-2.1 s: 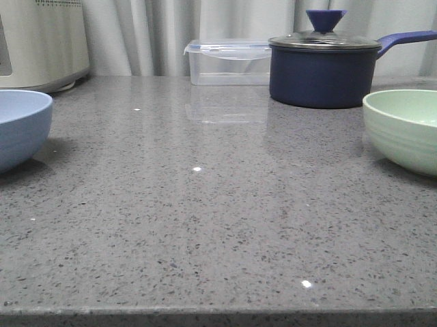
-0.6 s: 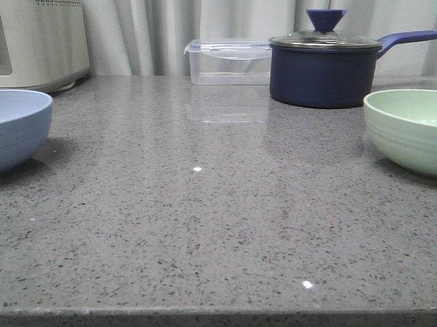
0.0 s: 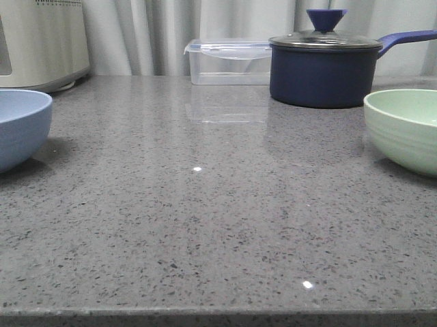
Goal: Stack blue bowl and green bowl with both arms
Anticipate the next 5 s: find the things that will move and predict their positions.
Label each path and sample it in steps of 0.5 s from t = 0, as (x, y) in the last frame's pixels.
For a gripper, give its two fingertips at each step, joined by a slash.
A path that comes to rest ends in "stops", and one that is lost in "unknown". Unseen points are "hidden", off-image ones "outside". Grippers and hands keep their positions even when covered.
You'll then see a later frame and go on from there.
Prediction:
green bowl: (406, 130) (406, 130) (406, 130) (406, 130) (406, 130) (402, 126) (389, 103) (282, 100) (205, 117) (198, 127) (197, 129)
robot's right gripper: outside outside outside outside outside outside outside (336, 82)/(339, 83) (253, 110)/(255, 110) (243, 112)/(262, 113) (260, 68)/(282, 71)

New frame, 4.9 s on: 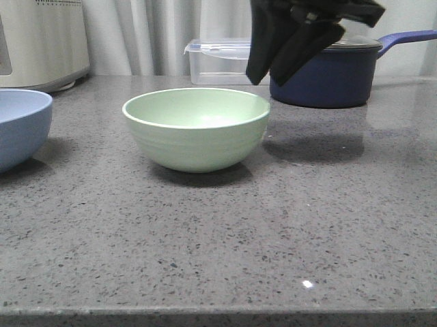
blue bowl: (19, 127) (19, 127) (19, 127) (19, 127) (19, 127) (19, 127) (19, 127) (17, 126) (23, 99) (65, 60) (143, 55)
robot's left gripper: outside outside outside outside outside outside outside outside outside outside (117, 9)/(119, 8)
robot's right gripper: (253, 74)/(274, 77) (291, 88)/(294, 89) (290, 139)/(290, 139) (278, 137)/(278, 137) (274, 135)/(274, 135) stops

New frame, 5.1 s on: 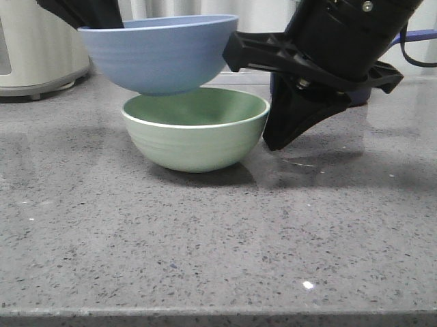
blue bowl: (159, 54) (182, 72) (193, 99) stops
robot's left gripper: (126, 16)/(128, 15) (150, 29)/(152, 29) (148, 30)/(163, 25) (137, 29)/(163, 21) outside outside outside outside outside outside outside
robot's right gripper: (274, 135)/(274, 135) (274, 135)/(274, 135) (274, 135)/(274, 135) (275, 134)/(275, 134) (351, 80)/(351, 80) outside outside outside stops

